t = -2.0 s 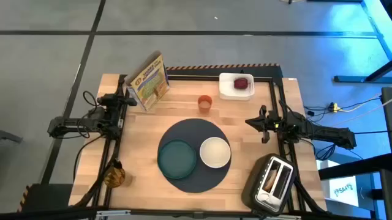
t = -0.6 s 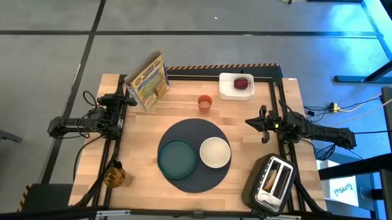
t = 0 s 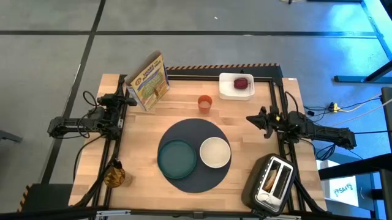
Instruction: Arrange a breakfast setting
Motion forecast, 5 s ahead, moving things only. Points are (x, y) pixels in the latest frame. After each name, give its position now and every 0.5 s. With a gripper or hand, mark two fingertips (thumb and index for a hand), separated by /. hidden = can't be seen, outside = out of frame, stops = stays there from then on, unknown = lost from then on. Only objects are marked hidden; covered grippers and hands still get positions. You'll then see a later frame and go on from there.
robot's left gripper: (121, 86)/(121, 86) (122, 86)/(122, 86) (126, 86)/(126, 86) (124, 84)/(124, 84) (103, 72)/(103, 72) (109, 71)/(109, 71) (121, 78)/(127, 82) (123, 77)/(135, 88) (119, 77)/(134, 86) (125, 86)/(138, 95) (132, 94)/(145, 100)
robot's right gripper: (246, 118)/(246, 118) (255, 99)/(255, 99) (255, 99)/(255, 99) (251, 104)/(251, 103) (252, 102)/(253, 102) (255, 100)/(255, 99) (265, 96)/(263, 92) (265, 96)/(264, 92) (263, 97)/(262, 94) stops

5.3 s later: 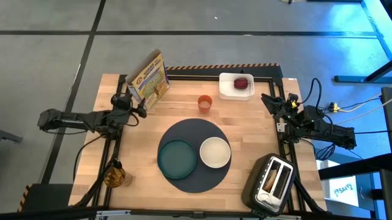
cereal box: (148, 80) (148, 80) (153, 79) (163, 78) (182, 85) (189, 97) (192, 104) stops
robot's left gripper: (134, 93)/(145, 98) (135, 87)/(144, 91) (144, 89)/(144, 89) (153, 85)/(153, 85) (168, 89)/(168, 89) (176, 100)/(176, 100) (176, 104)/(176, 104) (168, 100)/(168, 107) (155, 97)/(157, 110) (170, 103)/(172, 118) (171, 113)/(171, 116)
robot's right gripper: (261, 98)/(261, 95) (261, 98)/(261, 95) (253, 101)/(253, 97) (240, 97)/(242, 89) (219, 89)/(223, 73) (201, 102)/(202, 86) (196, 105)/(196, 103) (195, 102)/(195, 102) (201, 90)/(201, 90) stops

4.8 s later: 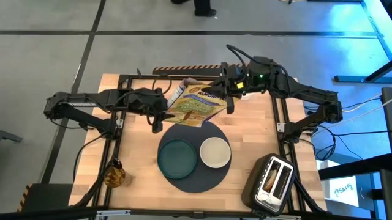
cereal box: (196, 102) (188, 114) (183, 129) (185, 131) (184, 130) (184, 126) (183, 124) (185, 125) (187, 127) stops
robot's left gripper: (175, 112)/(175, 116) (159, 118)/(158, 122) (155, 115)/(153, 118) (163, 116)/(161, 119) (165, 109)/(163, 112) (167, 106)/(164, 108) (167, 105)/(165, 106) (172, 108)/(170, 108) (174, 108)/(171, 109) (175, 110)/(172, 110) (177, 109)/(174, 110)
robot's right gripper: (201, 90)/(201, 90) (222, 81)/(223, 74) (247, 90)/(249, 84) (248, 96)/(250, 90) (249, 98)/(250, 91) (249, 99)/(250, 92) stops

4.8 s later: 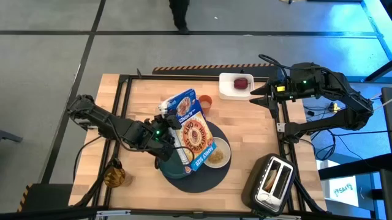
cereal box: (188, 129) (189, 128) (187, 127) (188, 129) (187, 127) (163, 103) (141, 84) (154, 86) (163, 82) stops
hand on the left: outside outside outside outside outside outside (176, 29)/(178, 32) (122, 51)/(126, 54) (69, 48)/(73, 53) outside outside
robot's left gripper: (177, 110)/(174, 111) (177, 109)/(174, 110) (174, 109)/(171, 110) (168, 112)/(166, 115) (160, 117)/(160, 121) (150, 111)/(152, 115) (141, 105)/(144, 106) (149, 109)/(152, 111) (155, 99)/(158, 102) (155, 101)/(157, 103) (151, 99)/(154, 102)
robot's right gripper: (249, 101)/(250, 94) (249, 102)/(250, 95) (249, 102)/(250, 95) (249, 102)/(250, 95) (248, 101)/(249, 94) (245, 96)/(245, 90) (232, 97)/(233, 91) (226, 97)/(227, 91) (226, 98)/(227, 92) (226, 99)/(227, 93) (225, 93)/(227, 86)

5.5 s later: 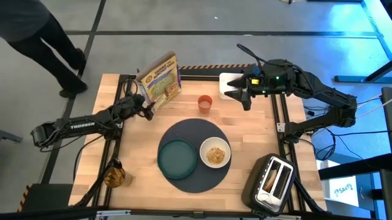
robot's left gripper: (149, 96)/(155, 102) (148, 90)/(156, 98) (148, 79)/(155, 89) (143, 68)/(151, 80) (146, 70)/(151, 83) (165, 77)/(167, 90) (169, 79)/(172, 91) (181, 83)/(183, 95) (178, 82)/(180, 94) (176, 88)/(177, 100) (175, 94)/(176, 105)
robot's right gripper: (224, 94)/(227, 85) (227, 90)/(231, 82) (234, 88)/(240, 82) (236, 92)/(243, 86) (238, 89)/(246, 85) (231, 82)/(240, 81) (232, 80)/(240, 78) (224, 77)/(232, 75) (211, 85)/(219, 84) (213, 90)/(218, 89) (237, 119)/(239, 114)

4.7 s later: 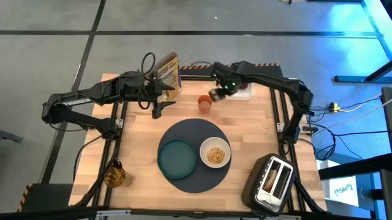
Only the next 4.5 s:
slice of toast: (270, 180) (270, 180) (270, 180) (270, 180) (270, 180) (270, 180) hidden hidden hidden (205, 138)
hand on the left: outside outside outside outside outside (260, 1)/(263, 4) (326, 11)/(333, 15) outside outside outside
robot's left gripper: (175, 90)/(176, 102) (175, 103)/(176, 113) (188, 124)/(189, 134) (190, 142)/(192, 151) (190, 142)/(192, 151) (189, 141)/(192, 150) (189, 140)/(191, 149) (190, 143)/(192, 152) (198, 140)/(197, 151) (198, 134)/(198, 147)
robot's right gripper: (219, 98)/(224, 95) (244, 138)/(244, 131) (275, 176)/(270, 169) (277, 182)/(272, 175) (275, 182)/(272, 177) (274, 181)/(270, 177) (273, 180)/(271, 178) (276, 176)/(276, 176) (263, 166)/(263, 165) (223, 142)/(223, 142)

